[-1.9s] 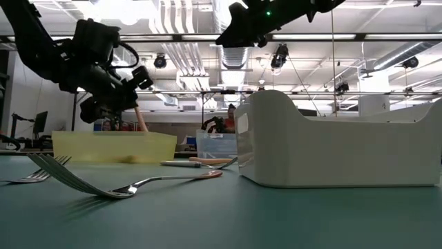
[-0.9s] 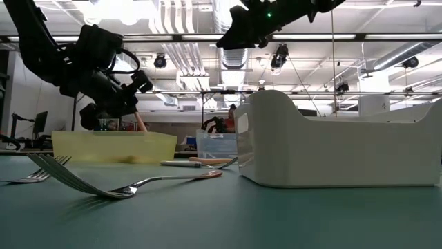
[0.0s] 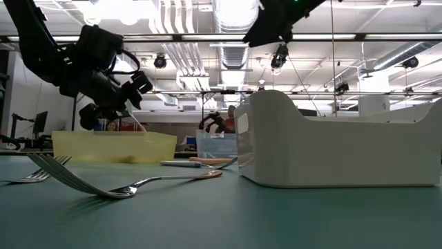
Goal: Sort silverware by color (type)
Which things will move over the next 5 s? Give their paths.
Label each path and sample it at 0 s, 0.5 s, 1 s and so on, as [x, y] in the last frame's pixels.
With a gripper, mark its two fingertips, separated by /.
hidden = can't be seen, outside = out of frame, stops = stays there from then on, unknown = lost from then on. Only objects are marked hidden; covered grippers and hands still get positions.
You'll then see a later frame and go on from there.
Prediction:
robot's left gripper: [132, 114]/[140, 109] [129, 120]/[140, 113] [127, 124]/[140, 117] [123, 142]/[137, 136] [146, 127]/[158, 119] [158, 102]/[165, 102] [145, 127]/[145, 127] [124, 143]/[124, 143] [125, 148]/[125, 148] [116, 154]/[116, 154] [126, 142]/[126, 142]
robot's right gripper: [244, 42]/[249, 46] [254, 42]/[259, 47] [255, 43]/[259, 48] [255, 47]/[260, 52] [258, 52]/[262, 56] [268, 48]/[271, 53] [277, 65]/[278, 65] [281, 71]/[281, 71] [278, 81]/[278, 81] [276, 92]/[276, 92] [271, 86]/[271, 86]

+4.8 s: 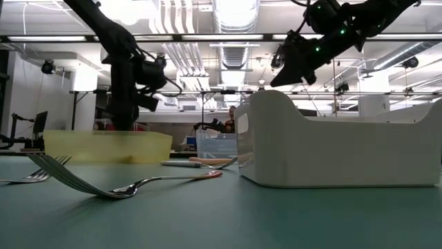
robot's left gripper: [125, 144]/[125, 144] [131, 142]/[131, 142] [136, 147]/[136, 147] [119, 155]/[119, 155] [113, 152]/[113, 152] [115, 154]/[115, 154] [120, 140]/[120, 140] [178, 91]/[178, 91] [196, 67]/[196, 67] [200, 60]/[200, 60] [204, 50]/[204, 50]
robot's right gripper: [271, 85]/[271, 85] [272, 88]/[272, 88] [273, 91]/[274, 91] [274, 93]/[275, 93] [274, 92]/[274, 93] [273, 91]/[273, 91] [273, 91]/[273, 91] [279, 83]/[279, 83] [366, 92]/[367, 92] outside outside

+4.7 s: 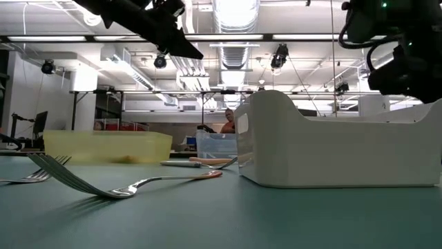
metal fork with orange handle tip: hidden hidden hidden hidden hidden hidden hidden [303, 57] [281, 44] [262, 33] [259, 32]
robot's left gripper: [201, 57]/[201, 57] [205, 49]/[205, 49] [204, 50]/[204, 50] [203, 52]/[203, 52] [203, 53]/[203, 53] [203, 53]/[203, 53] [204, 51]/[204, 51] [209, 44]/[209, 44] [207, 19]/[207, 19] [215, 17]/[216, 15] [245, 45]/[251, 34]
robot's right gripper: outside outside [438, 171]/outside outside outside outside [358, 103]/[358, 103] [314, 68]/[314, 68] [273, 18]/[273, 19] [269, 8]/[269, 9] [266, 9]/[266, 9]

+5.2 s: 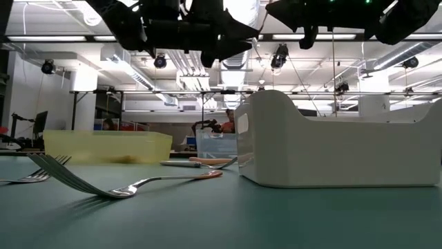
metal fork with orange handle tip: [259, 33] [258, 34] [255, 35] [246, 36] [228, 46] [210, 56] [203, 58] [205, 55] [210, 54] [221, 58] [250, 39]
robot's left gripper: [251, 44]/[256, 33] [258, 47]/[264, 38] [258, 51]/[258, 51] [236, 54]/[236, 54] [182, 81]/[182, 81] [180, 68]/[180, 68] [180, 67]/[180, 67] [185, 62]/[185, 62] [189, 62]/[189, 61] [197, 40]/[199, 26] [199, 19]/[199, 7]
robot's right gripper: [265, 10]/[265, 10] [265, 9]/[266, 10] [264, 15]/[265, 17] [261, 29]/[265, 36] [251, 24]/[251, 22] [222, 39]/[219, 35] [209, 59]/[206, 53] [210, 65]/[207, 60] [210, 64]/[210, 64] [221, 70]/[221, 70] [249, 56]/[249, 56]

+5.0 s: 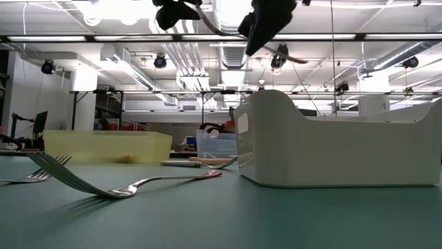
metal fork with orange handle tip: [250, 39] [274, 45] [294, 74] [309, 98] [300, 100] [305, 107] [309, 113] hidden hidden hidden hidden
robot's left gripper: [199, 19]/[199, 7] [200, 33]/[200, 23] [194, 20]/[193, 9] [193, 10]/outside [193, 10]/outside [193, 10]/outside [193, 10]/outside [192, 17]/[192, 5] [192, 16]/[192, 4] stops
robot's right gripper: [249, 56]/[249, 56] [275, 59]/[274, 59] [322, 110]/[322, 111] [311, 111]/[311, 111] [304, 119]/[304, 119] [311, 118]/[308, 119] [314, 114]/[308, 116] [314, 103]/[309, 106] [313, 140]/[302, 142] [321, 162]/[309, 162] [318, 164]/[313, 164]

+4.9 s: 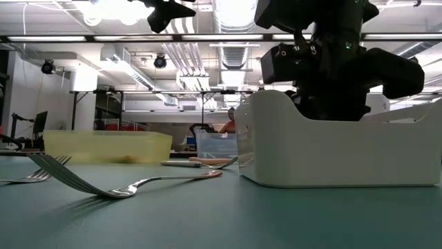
white plastic bin: [339, 140] [345, 143] [350, 144] [355, 144] stops
white-handled fork: [14, 178] [14, 178] [14, 178] [14, 178] [14, 178] [14, 178] [14, 178] [14, 178] [14, 178] [29, 158] [47, 134]
robot's left gripper: [193, 14]/[193, 2] [193, 14]/[193, 2] [193, 14]/[193, 2] [194, 13]/[194, 1] [188, 20]/[188, 7] [161, 39]/[164, 23] [111, 43]/[123, 22] outside/[25, 79] outside outside outside
robot's right gripper: [319, 164]/[312, 164] [317, 164]/[317, 164] [328, 154]/[328, 154] [342, 150]/[334, 150] [333, 114]/[325, 115] [302, 68]/[298, 68] [284, 42]/[283, 42] [283, 42]/[282, 42] [288, 49]/[287, 49] stops

